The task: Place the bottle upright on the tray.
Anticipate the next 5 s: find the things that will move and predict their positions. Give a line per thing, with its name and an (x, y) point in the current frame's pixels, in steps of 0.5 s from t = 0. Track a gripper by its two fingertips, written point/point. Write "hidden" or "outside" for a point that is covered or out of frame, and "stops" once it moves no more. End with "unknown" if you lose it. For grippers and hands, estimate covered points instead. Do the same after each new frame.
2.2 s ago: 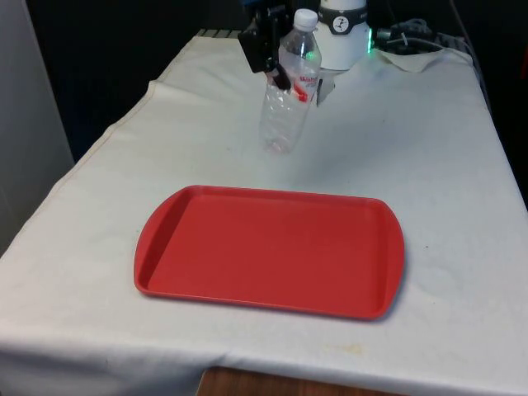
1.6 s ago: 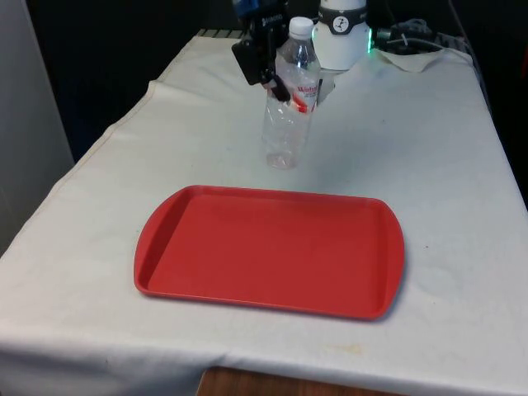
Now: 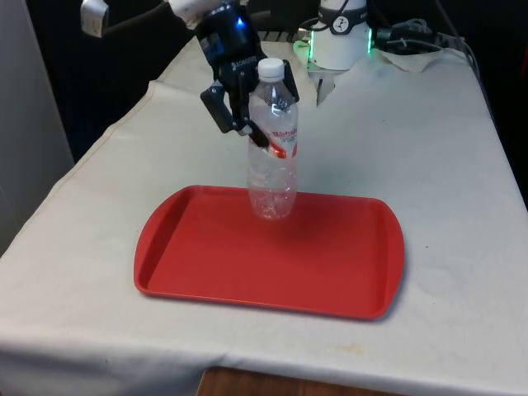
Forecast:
clear plastic bottle: (273, 144) (266, 157) (262, 170) (263, 177) (264, 184) (264, 189) (266, 191) (269, 192) (270, 193) (272, 194) (275, 195)
black two-finger gripper: (263, 144)/(288, 124) (257, 157)/(281, 136) (253, 170)/(278, 148) (254, 176)/(278, 155) (254, 182)/(279, 161) (254, 188)/(279, 166) (256, 190)/(281, 167) (258, 192)/(283, 169) (259, 193)/(284, 170) (261, 194)/(286, 171) (264, 195)/(289, 173)

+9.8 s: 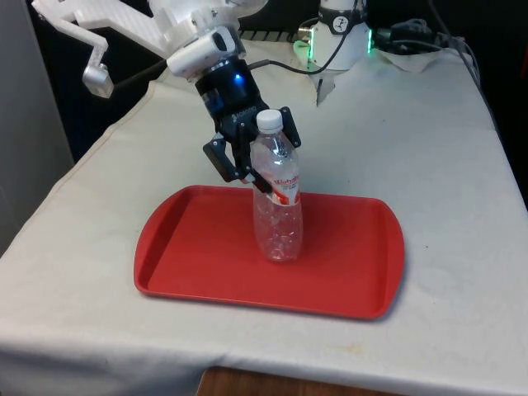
clear plastic bottle: (276, 191) (277, 191) (283, 192) (291, 195) stops
black two-finger gripper: (268, 190)/(291, 168) (268, 190)/(292, 168) (259, 192)/(295, 166) (248, 196)/(299, 164) (247, 194)/(297, 163) (243, 191)/(295, 161) (239, 188)/(290, 158) (233, 184)/(283, 153) (230, 178)/(279, 149) (226, 172)/(275, 145) (228, 172)/(275, 144)

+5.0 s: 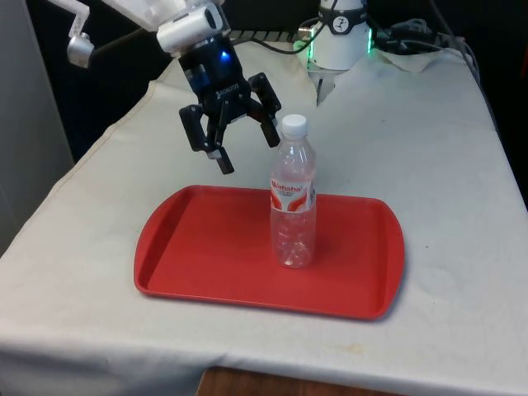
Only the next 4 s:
black two-finger gripper: (228, 172)/(275, 144) (236, 174)/(281, 147) (231, 166)/(277, 140) (226, 157)/(273, 131) (220, 141)/(267, 116) (214, 127)/(262, 103) (213, 111)/(261, 88) (211, 95)/(260, 73) (210, 82)/(259, 61)

